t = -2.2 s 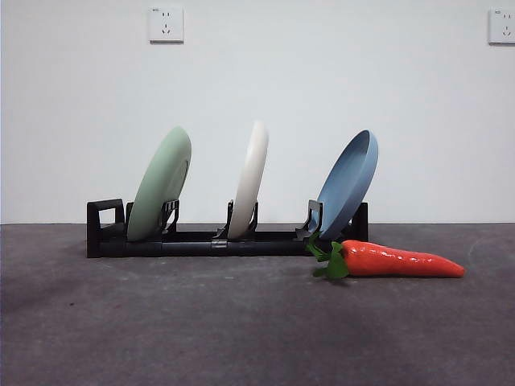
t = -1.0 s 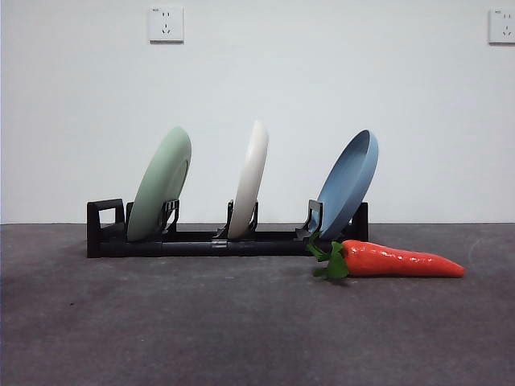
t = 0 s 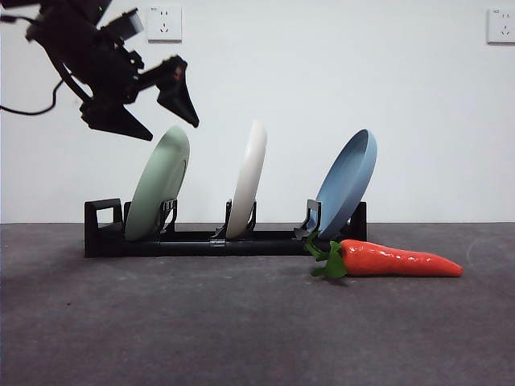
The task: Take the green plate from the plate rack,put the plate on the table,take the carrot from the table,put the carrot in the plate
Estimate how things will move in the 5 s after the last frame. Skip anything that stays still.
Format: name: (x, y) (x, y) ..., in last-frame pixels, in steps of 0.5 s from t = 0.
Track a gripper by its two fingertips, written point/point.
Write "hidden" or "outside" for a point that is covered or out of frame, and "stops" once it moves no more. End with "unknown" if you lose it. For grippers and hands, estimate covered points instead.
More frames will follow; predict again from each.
green plate: (159, 184) (159, 184) (161, 169) (153, 92) (166, 111) (196, 233) (204, 280) stops
left gripper: (152, 138)/(197, 125) (156, 152)/(192, 147) (166, 137)/(182, 139) (167, 108)/(183, 111) (203, 155)/(211, 166) (205, 236)/(209, 252) (207, 273)/(214, 306) (208, 256)/(219, 304) outside outside outside
right gripper: outside outside outside outside outside outside outside outside (369, 176)/(389, 176) (354, 265)/(343, 250) (356, 276)/(350, 259)

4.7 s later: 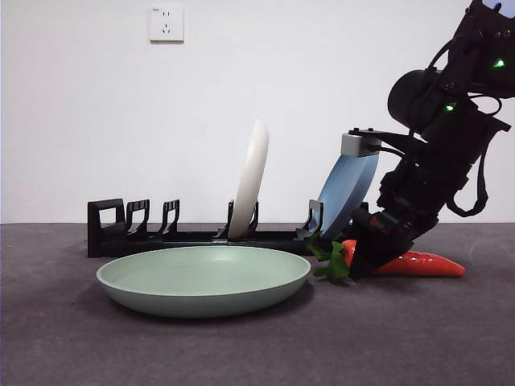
orange carrot with green leaves: (385, 260) (381, 261) (235, 173) (214, 227) (198, 267) stops
right gripper: (352, 279)/(344, 259) (355, 272)/(352, 257) (214, 180)/(231, 172) (190, 240)/(222, 229) (184, 236)/(233, 233) (211, 121)/(274, 141) outside outside outside outside outside

